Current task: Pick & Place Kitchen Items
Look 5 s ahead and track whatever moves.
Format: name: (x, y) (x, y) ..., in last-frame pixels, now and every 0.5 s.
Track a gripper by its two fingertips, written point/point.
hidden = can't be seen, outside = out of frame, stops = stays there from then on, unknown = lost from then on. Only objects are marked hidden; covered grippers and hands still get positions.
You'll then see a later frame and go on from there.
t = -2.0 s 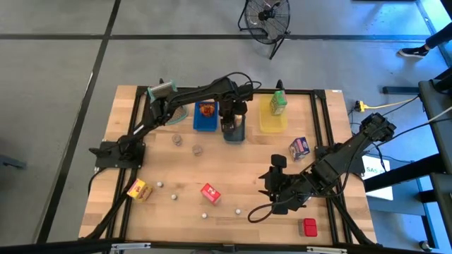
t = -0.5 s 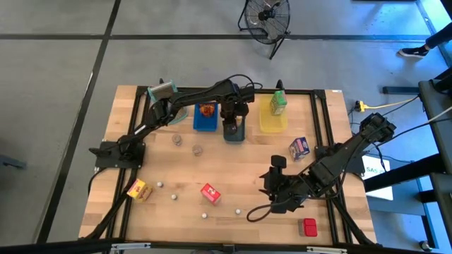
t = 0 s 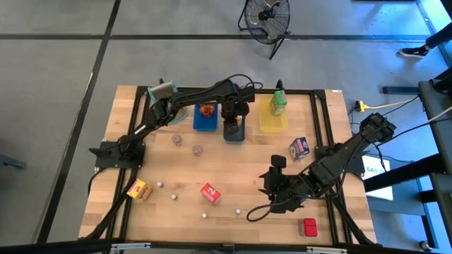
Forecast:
robot's left gripper: (229, 121)/(230, 127) (229, 119)/(230, 126) (224, 117)/(225, 125) (224, 126)/(224, 135) (217, 152)/(215, 163) (204, 180)/(200, 192) (195, 190)/(193, 203) (193, 189)/(193, 201) (195, 181)/(196, 192) (196, 178)/(196, 193) (198, 176)/(197, 191)
robot's right gripper: (259, 189)/(260, 178) (259, 189)/(260, 178) (259, 190)/(259, 178) (260, 193)/(260, 181) (267, 202)/(266, 190) (274, 212)/(271, 200) (271, 209)/(268, 197) (269, 204)/(265, 193) (267, 202)/(263, 191) (267, 203)/(263, 191) (282, 199)/(285, 188)

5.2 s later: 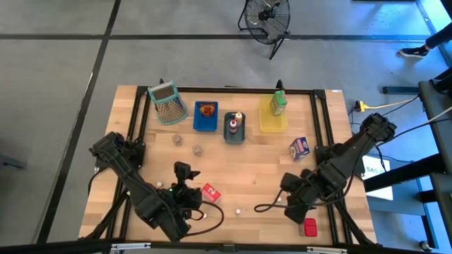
robot's left gripper: (200, 172)/(200, 187) (209, 153)/(208, 166) (212, 130)/(212, 143) (213, 127)/(212, 140) (217, 133)/(216, 147) stops
robot's right gripper: (292, 209)/(296, 199) (308, 221)/(317, 215) (313, 233)/(323, 229) (311, 232)/(322, 230) (310, 233)/(321, 230) (310, 234)/(320, 231) (308, 231)/(324, 228) (304, 230)/(320, 227) (303, 229)/(318, 226) stops

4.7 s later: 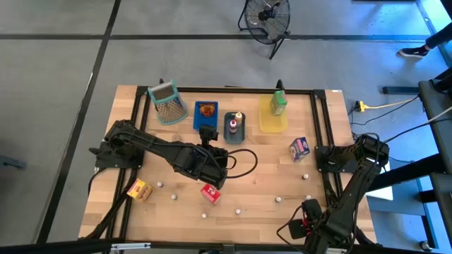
clear container with red lid: (308, 227) (308, 227) (308, 227) (308, 227) hidden hidden hidden hidden hidden hidden (242, 170)
robot's left gripper: (218, 133)/(217, 147) (218, 133)/(217, 147) (218, 133)/(217, 147) (218, 133)/(217, 147) (218, 133)/(217, 147) (218, 133)/(217, 147) (212, 146)/(208, 161) (194, 143)/(193, 161) (191, 145)/(193, 163) (198, 165)/(200, 181) (208, 159)/(210, 176)
robot's right gripper: (302, 227)/(317, 224) (302, 227)/(317, 224) (301, 227)/(316, 224) (302, 227)/(316, 224) (303, 227)/(315, 224) (302, 227)/(313, 223) (300, 217)/(311, 211) (287, 200)/(294, 190) (273, 188)/(277, 176) (262, 176)/(264, 163) (251, 176)/(251, 162)

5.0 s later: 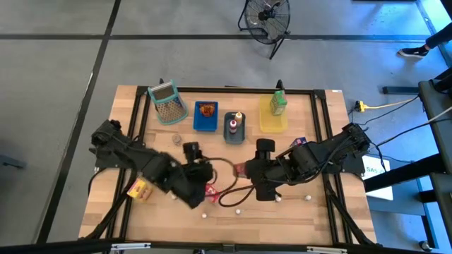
clear container with red lid: (242, 170) (241, 169) (240, 169) (239, 169) (239, 169) (239, 169) (239, 169) (239, 169) (239, 170) (236, 166) (223, 144)
robot's left gripper: (208, 159)/(210, 176) (230, 160)/(228, 177) (231, 159)/(230, 177) (233, 160)/(231, 178) (234, 160)/(232, 178) (235, 161)/(232, 178) (237, 163)/(234, 180) (236, 165)/(234, 177) (235, 166)/(233, 178) (234, 163)/(232, 174) (217, 134)/(218, 146)
robot's right gripper: (251, 176)/(251, 162) (247, 172)/(247, 158) (241, 176)/(241, 161) (239, 176)/(239, 162) (239, 176)/(239, 162) (239, 176)/(239, 162) (239, 176)/(239, 162) (239, 176)/(239, 162) (240, 180)/(239, 163) (245, 186)/(245, 167) (258, 209)/(256, 190)

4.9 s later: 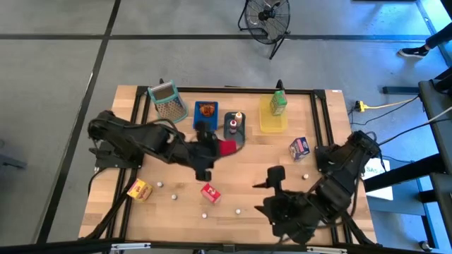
clear container with red lid: (227, 148) (210, 129) (206, 120) (203, 116) (202, 113) (204, 113) (206, 114) (206, 115) stops
robot's left gripper: (222, 141)/(223, 153) (203, 120)/(205, 132) (203, 115)/(205, 126) (203, 111)/(204, 120) (198, 108)/(201, 117) (205, 109)/(208, 117) (205, 110)/(207, 117) (205, 112)/(206, 119) (205, 113)/(207, 120) stops
robot's right gripper: (255, 206)/(254, 186) (262, 212)/(261, 192) (259, 207)/(260, 188) (257, 197)/(260, 180) (255, 192)/(260, 176) (256, 194)/(261, 177) stops

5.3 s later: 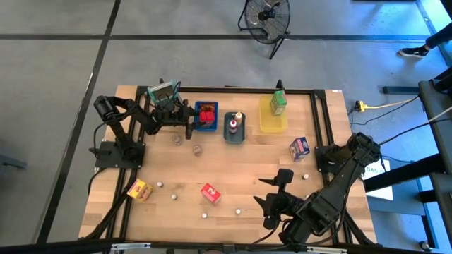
robot's left gripper: (205, 115)/(206, 123) (205, 115)/(206, 123) (204, 116)/(206, 124) (204, 116)/(206, 124) (204, 116)/(206, 124) (204, 114)/(206, 124) (205, 112)/(207, 122) (209, 111)/(210, 123) (208, 116)/(207, 130) (211, 120)/(211, 135) (209, 135)/(209, 151)
robot's right gripper: (254, 196)/(259, 179) (254, 196)/(259, 179) (254, 196)/(259, 179) (254, 196)/(259, 179) (254, 196)/(259, 179) (254, 196)/(259, 179) (254, 196)/(259, 179) (255, 196)/(259, 179) (254, 197)/(259, 180) (253, 201)/(257, 184) (255, 206)/(257, 188)

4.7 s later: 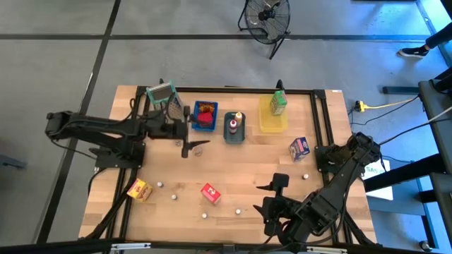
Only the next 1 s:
robot's left gripper: (211, 126)/(210, 141) (208, 139)/(207, 154) (208, 139)/(207, 155)
robot's right gripper: (254, 205)/(257, 187) (256, 209)/(257, 191) (260, 211)/(262, 194)

